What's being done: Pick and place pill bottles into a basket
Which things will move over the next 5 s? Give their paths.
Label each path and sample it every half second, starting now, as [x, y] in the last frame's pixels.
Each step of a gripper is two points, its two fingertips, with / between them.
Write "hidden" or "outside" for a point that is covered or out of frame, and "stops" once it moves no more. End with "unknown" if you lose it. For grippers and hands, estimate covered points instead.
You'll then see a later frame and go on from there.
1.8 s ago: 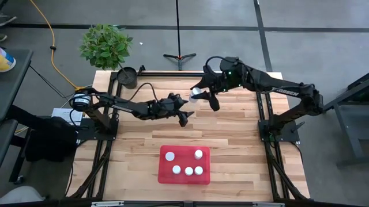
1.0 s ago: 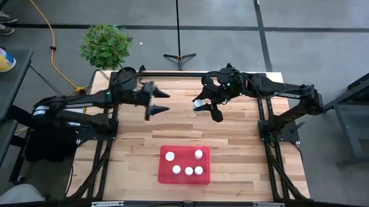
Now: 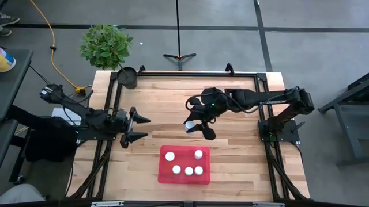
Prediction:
white pill bottle: [190, 126] [191, 129] [191, 129] [190, 131] [188, 135] [186, 138] [185, 140] [185, 143] [183, 145] [183, 148] [182, 154]
robot's left gripper: [151, 121]/[148, 135] [147, 121]/[144, 134] [146, 117]/[145, 129] [152, 113]/[151, 124] [154, 113]/[154, 123] [155, 115]/[154, 128] [152, 114]/[150, 128] [146, 113]/[144, 128] [146, 116]/[143, 130] stops
robot's right gripper: [187, 130]/[185, 125] [189, 133]/[186, 127] [189, 133]/[186, 127] [188, 133]/[186, 127] [183, 142]/[181, 136] [181, 144]/[179, 138] [182, 146]/[180, 140] [182, 146]/[179, 140] [179, 149]/[177, 143] [179, 152]/[177, 146] [177, 157]/[175, 151]

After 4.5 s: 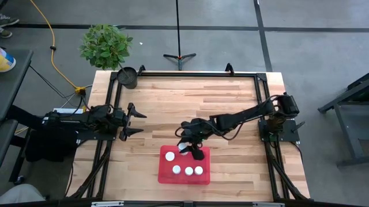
white pill bottle: [183, 148] [182, 154] stops
white pill bottle: [198, 171] [198, 171] [198, 171] [200, 166] [201, 163] stops
robot's right gripper: [179, 152]/[177, 146] [177, 157]/[175, 151] [178, 161]/[176, 156] [176, 158]/[175, 153] [176, 157]/[175, 152] [177, 159]/[175, 151] [176, 162]/[173, 153] [175, 153]/[172, 144] [184, 142]/[182, 133] [196, 130]/[193, 120] [213, 116]/[212, 107]

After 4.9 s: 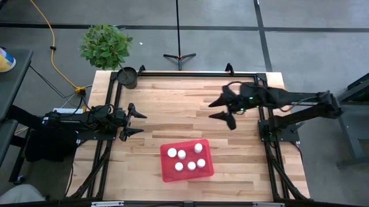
robot's right gripper: [209, 117]/[208, 107] [229, 109]/[227, 100] [238, 107]/[237, 98] [236, 112]/[235, 104] [235, 123]/[232, 115] [236, 126]/[234, 117] [234, 125]/[232, 117] [232, 122]/[232, 113] stops

